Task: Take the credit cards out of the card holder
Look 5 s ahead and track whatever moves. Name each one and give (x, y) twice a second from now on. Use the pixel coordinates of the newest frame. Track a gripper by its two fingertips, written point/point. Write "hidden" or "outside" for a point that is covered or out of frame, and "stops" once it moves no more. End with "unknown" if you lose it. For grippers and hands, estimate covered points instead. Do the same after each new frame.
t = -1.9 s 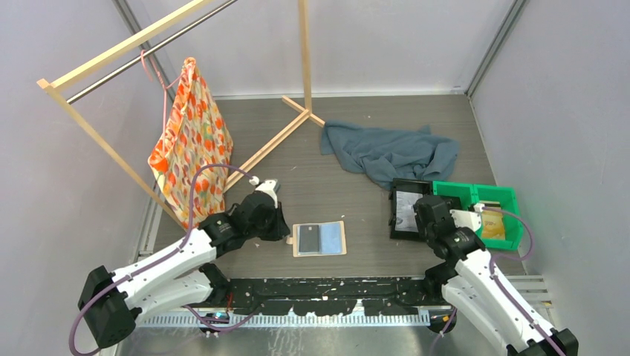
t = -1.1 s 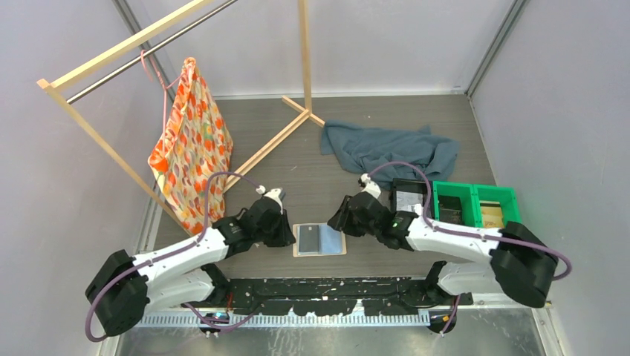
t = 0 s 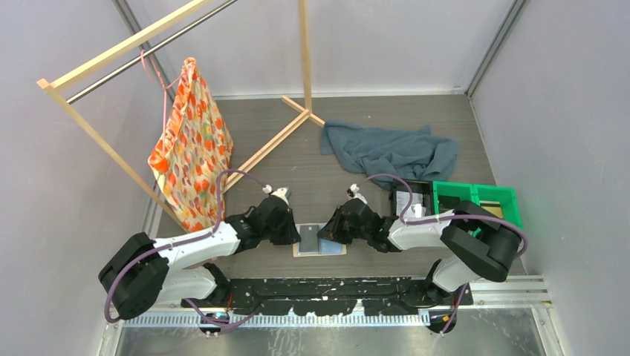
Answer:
robot's left gripper: (298, 238)/(300, 238) (299, 237)/(301, 237) (297, 236)/(299, 235) (302, 237)/(304, 237) (300, 237)/(303, 237) (304, 237)/(307, 237) (304, 238)/(308, 238) (301, 238)/(306, 237) (304, 238)/(308, 238) (310, 237)/(313, 237) (301, 236)/(305, 236)
robot's right gripper: (318, 234)/(321, 235) (319, 235)/(319, 235) (327, 230)/(328, 230) (338, 232)/(340, 233) (347, 231)/(351, 233) (346, 231)/(350, 233) (344, 232)/(349, 234) (331, 224)/(336, 226) (326, 233)/(326, 233) (324, 232)/(325, 232) (336, 232)/(336, 232)

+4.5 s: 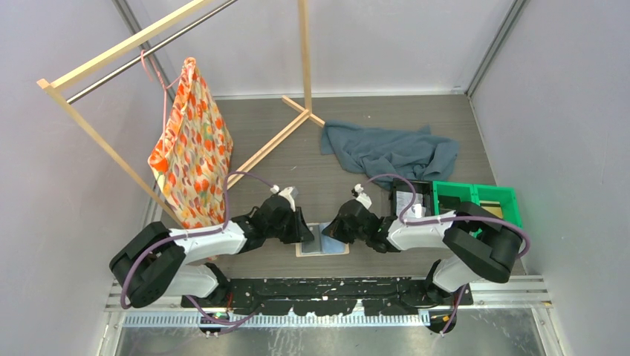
robot's left gripper: (310, 237)/(313, 237) (301, 236)/(305, 236) (302, 239)/(305, 239) (305, 239)/(308, 238) (306, 240)/(309, 240) (317, 229)/(319, 229) (329, 223)/(331, 223) (300, 235)/(303, 234) (298, 243)/(301, 242) (296, 237)/(299, 236) (319, 239)/(323, 239)
robot's right gripper: (324, 232)/(324, 232) (336, 232)/(336, 232) (326, 235)/(326, 235) (324, 234)/(324, 234) (324, 234)/(324, 234) (325, 234)/(325, 234) (359, 230)/(360, 230) (324, 233)/(334, 233) (310, 238)/(322, 237) (314, 235)/(328, 234) (346, 224)/(363, 227)

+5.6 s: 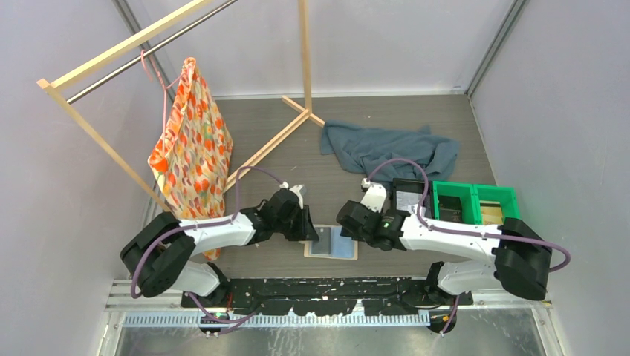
robot's left gripper: (314, 237)/(318, 237) (312, 239)/(316, 239) (314, 240)/(318, 239) (318, 240)/(322, 239) (312, 231)/(316, 231) (301, 238)/(306, 237) (303, 239)/(308, 238) (305, 239)/(311, 238) (307, 242)/(312, 240) (313, 236)/(318, 235) (324, 230)/(329, 228)
robot's right gripper: (345, 227)/(361, 230) (339, 228)/(355, 230) (363, 235)/(374, 237) (355, 231)/(364, 234) (350, 230)/(359, 232) (354, 229)/(364, 232) (338, 230)/(348, 231) stops

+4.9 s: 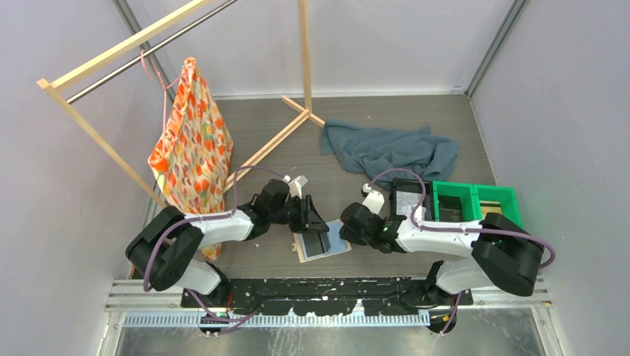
black credit card: (319, 239) (333, 238) stops
robot's left gripper: (324, 230)/(329, 228) (334, 225)/(339, 224) (302, 242)/(306, 241) (300, 245)/(304, 244) (300, 243)/(302, 243) (304, 243)/(304, 242) (307, 242)/(308, 241) (304, 240)/(304, 240) (296, 238)/(298, 238) (306, 234)/(307, 233) (304, 234)/(306, 233)
robot's right gripper: (341, 232)/(349, 234) (361, 229)/(371, 232) (324, 235)/(334, 237) (315, 236)/(323, 238) (317, 236)/(324, 238) (321, 236)/(324, 238) (325, 236)/(326, 237) (327, 238)/(327, 238) (330, 238)/(331, 238) (326, 233)/(328, 235) (326, 233)/(331, 235)

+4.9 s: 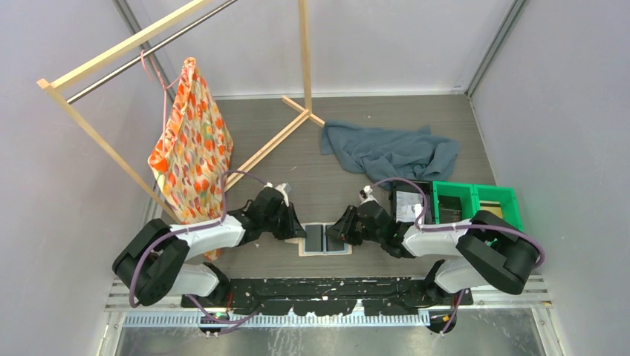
robot's right gripper: (326, 233)/(331, 235) (325, 233)/(330, 236) (322, 233)/(326, 235) (326, 235)/(328, 236) (327, 235)/(328, 236) (329, 236)/(329, 237) (331, 237)/(332, 237) (337, 239)/(337, 239) (342, 240)/(342, 241) (354, 240)/(354, 240) (346, 231)/(347, 232)

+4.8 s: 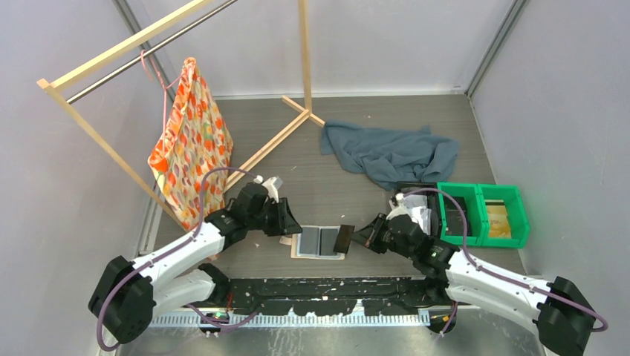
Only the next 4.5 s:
black credit card: (344, 239) (331, 232) (322, 228) (321, 227) (321, 225) stops
robot's left gripper: (295, 230)/(301, 229) (305, 236)/(315, 233) (317, 230)/(323, 226) (320, 224)/(322, 223) (319, 221)/(319, 221) stops
robot's right gripper: (351, 237)/(351, 237) (338, 227)/(338, 227) (329, 226)/(329, 226) (328, 224)/(329, 224) (329, 223)/(330, 223) (330, 221)/(337, 227) (324, 224)/(326, 226) stops

